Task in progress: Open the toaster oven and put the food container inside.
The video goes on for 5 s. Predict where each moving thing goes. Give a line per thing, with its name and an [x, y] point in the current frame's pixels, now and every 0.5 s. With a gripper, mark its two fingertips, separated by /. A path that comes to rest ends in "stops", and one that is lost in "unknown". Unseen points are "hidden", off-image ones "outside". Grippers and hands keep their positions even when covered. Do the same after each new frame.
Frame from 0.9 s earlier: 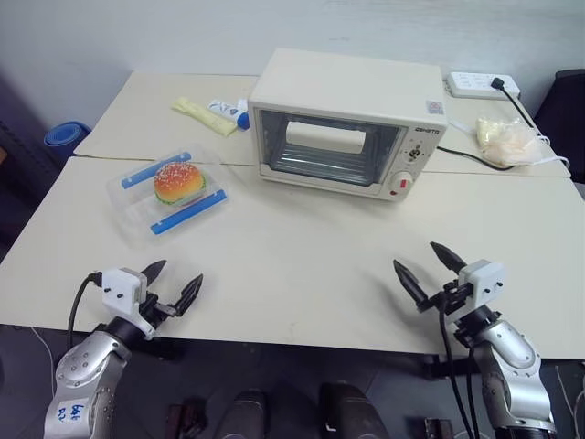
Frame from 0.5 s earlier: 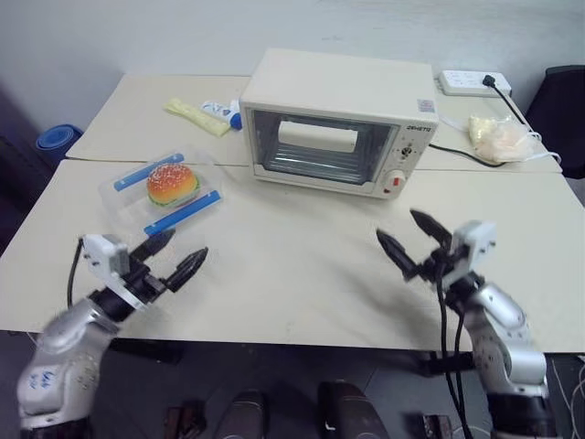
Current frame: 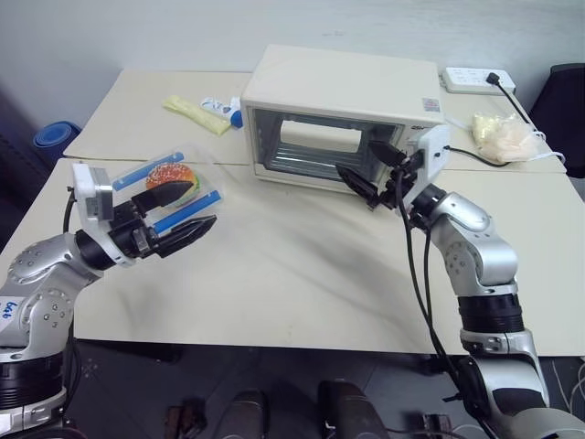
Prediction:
glass oven door with white handle: [319, 148] [312, 155] [306, 177] [308, 194] [306, 212] [308, 215] [316, 215] [310, 215] [305, 214] [306, 212] [312, 213]
clear food container with blue clips: [162, 193] [155, 194] [155, 194] [158, 192] [158, 194] [162, 193] [172, 191] [163, 192] [155, 198] [136, 192] [235, 182]
toy hamburger: [172, 184] [166, 186] [166, 186] [169, 184] [169, 185] [173, 184] [183, 182] [175, 184] [166, 191] [117, 189] [211, 165]
left gripper: [194, 184]/[217, 216] [198, 193]/[222, 220] [211, 146]/[219, 154] [248, 160]/[251, 165] [262, 205]/[263, 208] [135, 229]/[162, 230] [13, 254]/[51, 253] [94, 216]/[103, 220] [115, 207]/[118, 212] [99, 203]/[101, 209] [199, 168]/[199, 174]
right gripper: [335, 165]/[367, 142] [317, 191]/[348, 164] [308, 223]/[338, 191] [330, 265]/[354, 232] [379, 264]/[410, 232] [364, 258]/[389, 221] [341, 261]/[358, 216] [344, 263]/[362, 218] [346, 263]/[365, 217] [346, 262]/[367, 217] [361, 270]/[384, 226]

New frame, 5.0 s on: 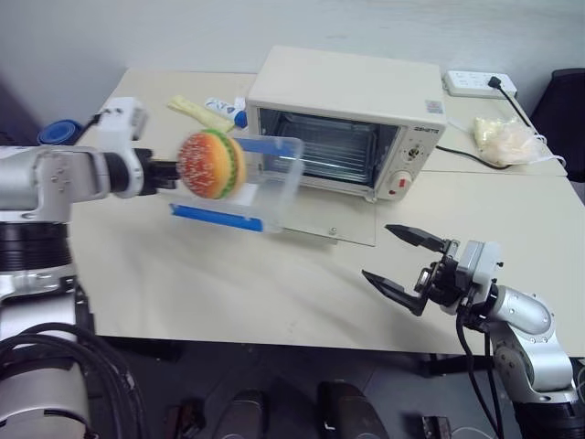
glass oven door with white handle: [312, 213] [310, 216] [308, 217] [313, 219] [316, 217] [309, 217] [307, 217] [300, 218] [305, 217] [306, 203] [316, 158]
clear food container with blue clips: [235, 182] [287, 188] [306, 196] [311, 198] [313, 185] [315, 162] [317, 149] [311, 150] [314, 150] stops
toy hamburger: [211, 165] [264, 172] [292, 181] [298, 184] [298, 173] [302, 149] [304, 138] [299, 137] [303, 138] stops
left gripper: [199, 168]/[199, 174] [255, 177]/[255, 182] [269, 171]/[269, 176] [243, 199]/[243, 204] [253, 212]/[254, 216] [273, 190]/[274, 194] [271, 172]/[272, 176] [243, 179]/[245, 183] [210, 206]/[218, 236] [206, 185]/[221, 222] [193, 174]/[216, 204]
right gripper: [361, 270]/[384, 226] [363, 270]/[390, 229] [364, 268]/[394, 228] [350, 271]/[364, 251] [338, 244]/[341, 239] [343, 198]/[345, 194] [339, 184]/[341, 181] [338, 192]/[340, 188] [372, 235]/[374, 233] [365, 222]/[367, 218] [377, 154]/[383, 149]

